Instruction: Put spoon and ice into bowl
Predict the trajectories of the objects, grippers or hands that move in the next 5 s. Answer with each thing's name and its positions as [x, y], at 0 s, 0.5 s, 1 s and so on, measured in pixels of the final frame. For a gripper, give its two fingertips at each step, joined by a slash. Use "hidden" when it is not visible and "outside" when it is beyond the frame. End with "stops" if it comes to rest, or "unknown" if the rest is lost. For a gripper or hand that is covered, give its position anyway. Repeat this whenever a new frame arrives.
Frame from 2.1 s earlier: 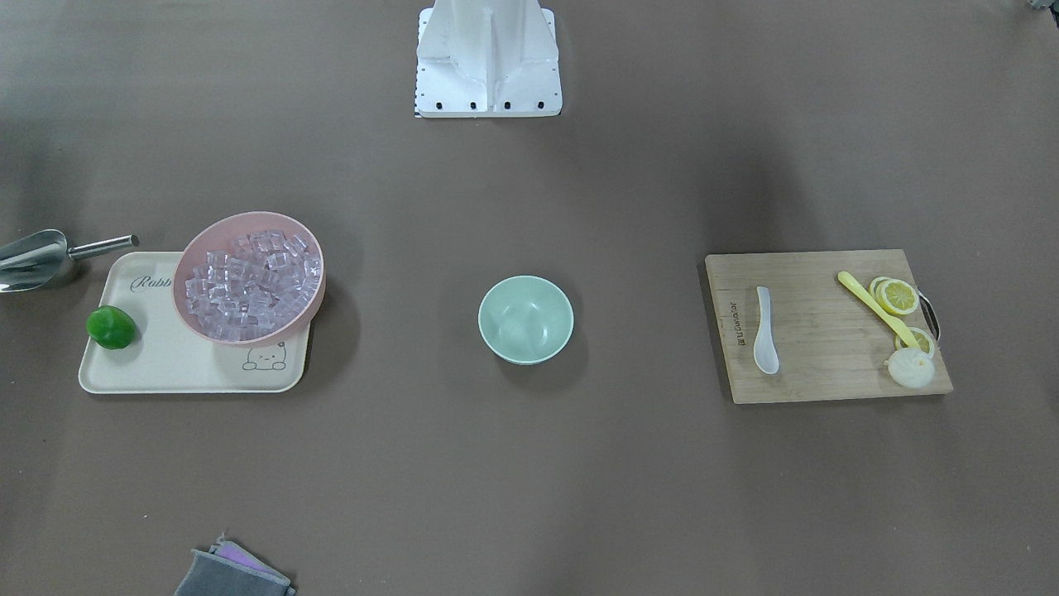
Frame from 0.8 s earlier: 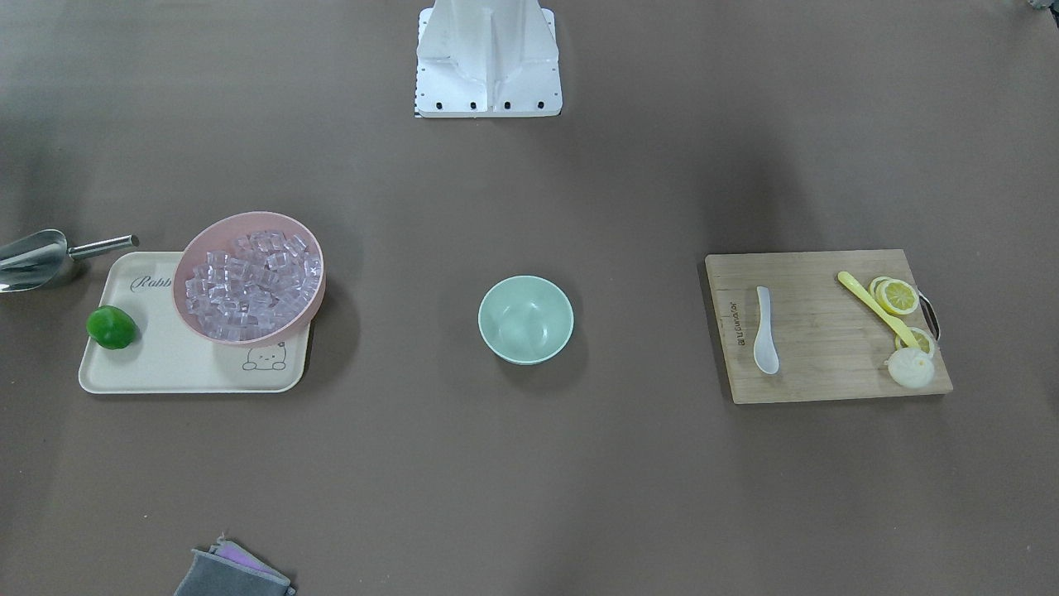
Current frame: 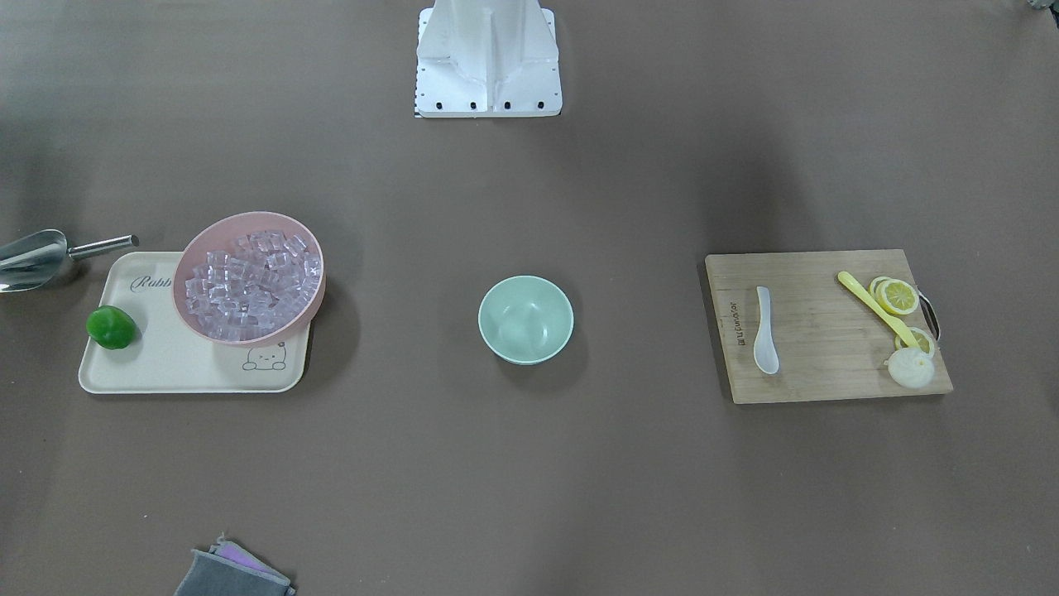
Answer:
robot's left gripper: outside outside outside outside outside/[1030, 257] [1004, 299]/[936, 277] [861, 311]/[797, 290] [795, 313]/[734, 300] [798, 322]/[742, 309] [787, 326]/[753, 318] [783, 323]/[753, 317]
robot's right gripper: outside outside outside outside outside outside outside outside [44, 294]/outside [84, 295]/[10, 303] [90, 295]/[16, 303]

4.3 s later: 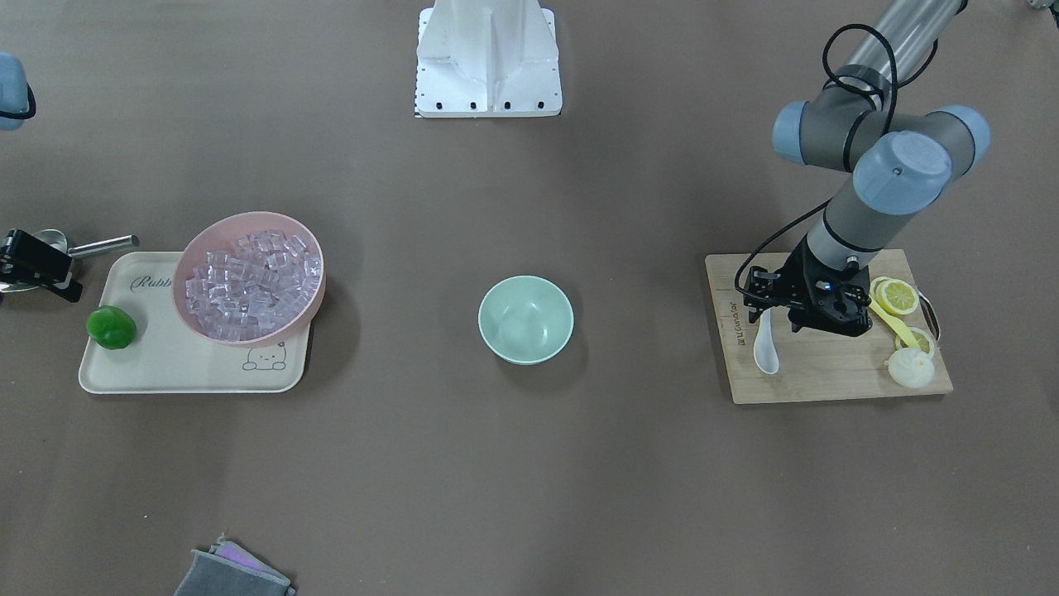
white ceramic spoon: [764, 336] [765, 337] [766, 339] [763, 338] [757, 332] [735, 327] [698, 322] [692, 319] stops
robot's left gripper: [791, 325]/[749, 317] [785, 324]/[755, 318] [777, 320]/[748, 314] [767, 317]/[757, 315] [757, 309]/[748, 307] [725, 306]/[714, 304] [696, 297]/[685, 295] stops
robot's right gripper: [76, 294]/[3, 302] [88, 295]/[15, 303] [90, 295]/[17, 303] [91, 294]/[18, 302] [96, 288]/[22, 298] [159, 282]/[85, 290] [242, 251]/[172, 267] [305, 255]/[241, 282] [326, 264]/[263, 297] [319, 247]/[266, 291] [287, 242]/[242, 288]

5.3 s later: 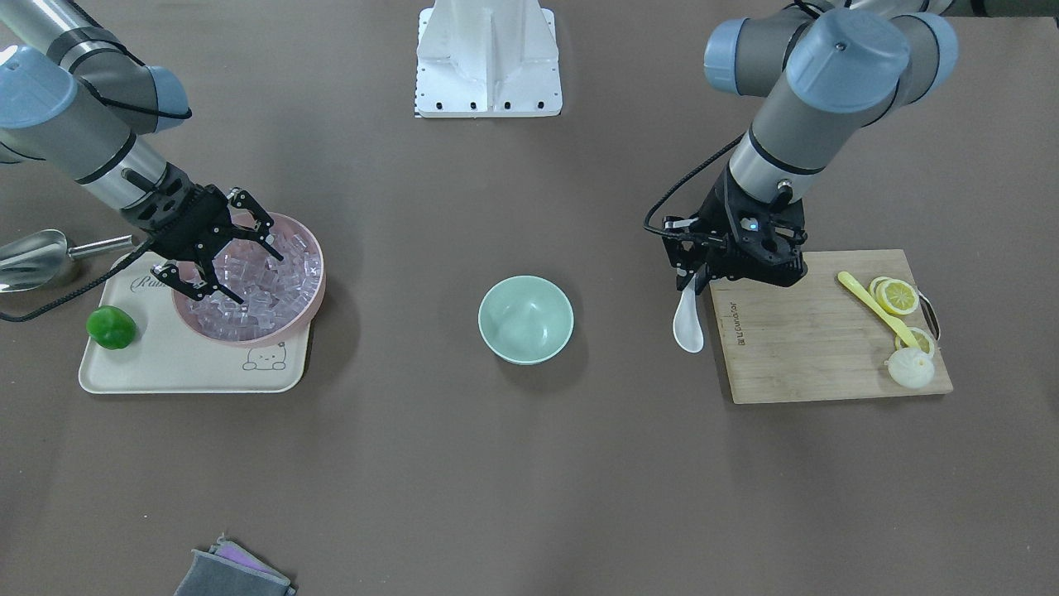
robot's right gripper: [280, 259]/[241, 300] [288, 251]/[256, 291] [291, 251]/[265, 284] [302, 248]/[279, 279] [319, 245]/[297, 277] [322, 248]/[300, 279] [319, 256]/[297, 287] [318, 264]/[295, 294] [316, 268]/[294, 297] [319, 268]/[299, 294] [319, 271]/[305, 289]

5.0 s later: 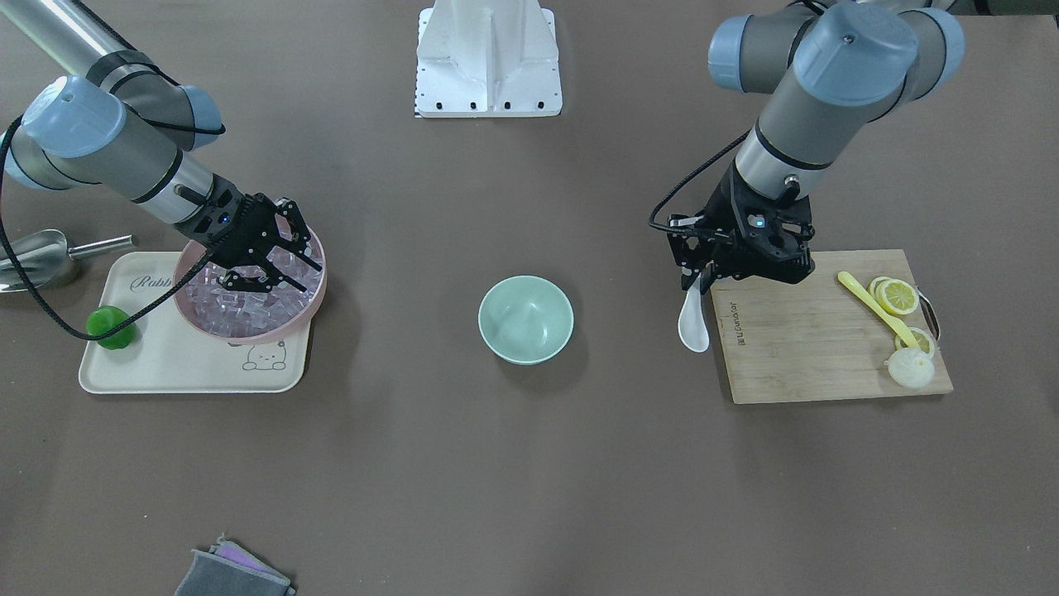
white ceramic spoon: [695, 315] [693, 313] [662, 309] [628, 304] [592, 299] [557, 295] [536, 300] [523, 310] [523, 310] [524, 310] [532, 316]
clear ice cube: [311, 275] [311, 275] [300, 272] [288, 270] [293, 267] [328, 263] [354, 262] [375, 262] [442, 270] [504, 280] [511, 311]
robot's left gripper: [696, 291]/[685, 289] [696, 290]/[685, 287] [692, 288]/[680, 285] [650, 279]/[638, 277] [587, 283]/[576, 280] [561, 277]/[551, 273] [550, 272]/[535, 267] [557, 283]/[522, 271] [629, 307]/[567, 289] [670, 322]/[604, 306] [678, 324]/[613, 309]
robot's right gripper: [319, 271]/[306, 289] [318, 271]/[308, 285] [300, 276]/[289, 290] [270, 275]/[257, 290] [308, 260]/[292, 272] [339, 262]/[322, 272] [355, 265]/[338, 274] [382, 262]/[365, 271] [464, 258]/[447, 267] [514, 280]/[498, 287] [531, 281]/[499, 293]

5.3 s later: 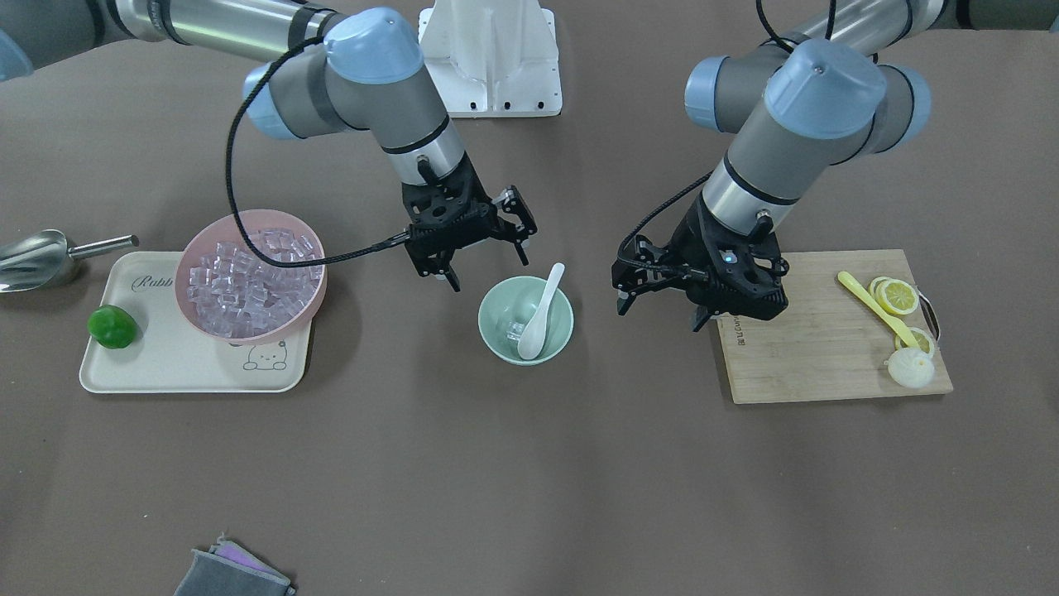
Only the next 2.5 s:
robot's left gripper: [688, 328]/[622, 314] [789, 341]/[722, 322] [1000, 338]/[926, 315] outside/[1054, 293] outside outside
robot's right gripper: [520, 267]/[458, 290] [334, 258]/[263, 280] [66, 261]/outside outside outside outside

